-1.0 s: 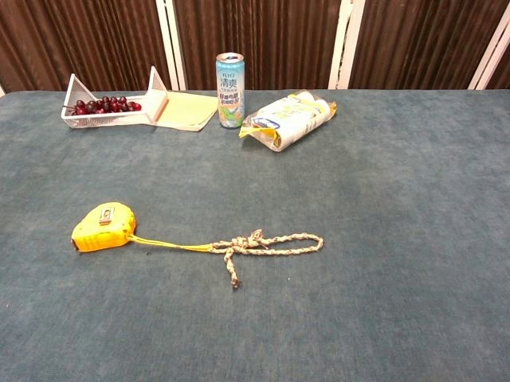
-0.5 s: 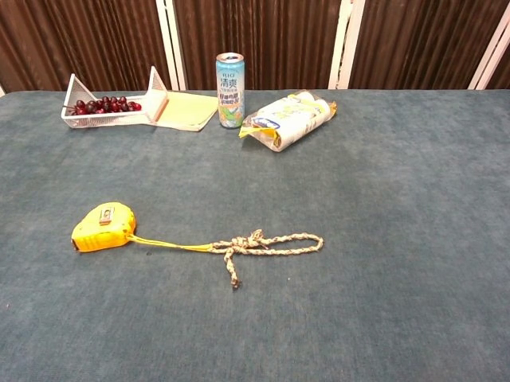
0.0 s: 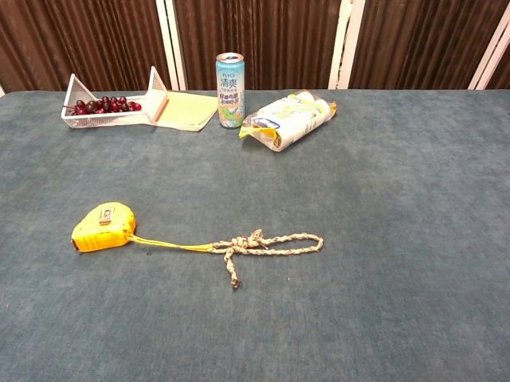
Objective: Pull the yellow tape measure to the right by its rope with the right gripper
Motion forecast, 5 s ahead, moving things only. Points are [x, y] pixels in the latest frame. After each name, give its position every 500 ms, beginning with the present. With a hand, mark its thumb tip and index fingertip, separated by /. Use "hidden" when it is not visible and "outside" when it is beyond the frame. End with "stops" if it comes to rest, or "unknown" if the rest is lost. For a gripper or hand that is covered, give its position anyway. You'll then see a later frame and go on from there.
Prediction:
yellow tape measure: [104, 228] [104, 228] [104, 228] [104, 228] [104, 228] [104, 228] [104, 228] [113, 228] [172, 229] [242, 230] [322, 231]
knotted beige braided rope: [261, 248] [261, 248] [261, 248] [261, 248] [261, 248] [261, 248] [261, 247] [272, 237] [334, 212] [411, 201] [480, 200]
silver robot hand with black fingers: outside [508, 185]/[501, 155] [401, 232]/[378, 207] [341, 235]/[325, 216] [326, 246]/[311, 228] [322, 256]/[306, 239] [320, 256]/[308, 242] [330, 241]/[327, 234] [395, 208]/[392, 201] [480, 193]/[476, 186] outside

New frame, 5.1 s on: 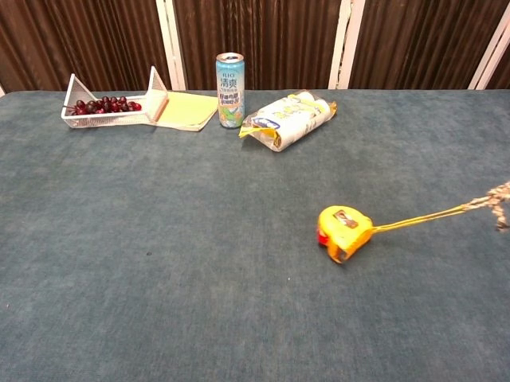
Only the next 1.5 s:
yellow tape measure: [343, 232] [410, 233] [418, 234] [418, 234]

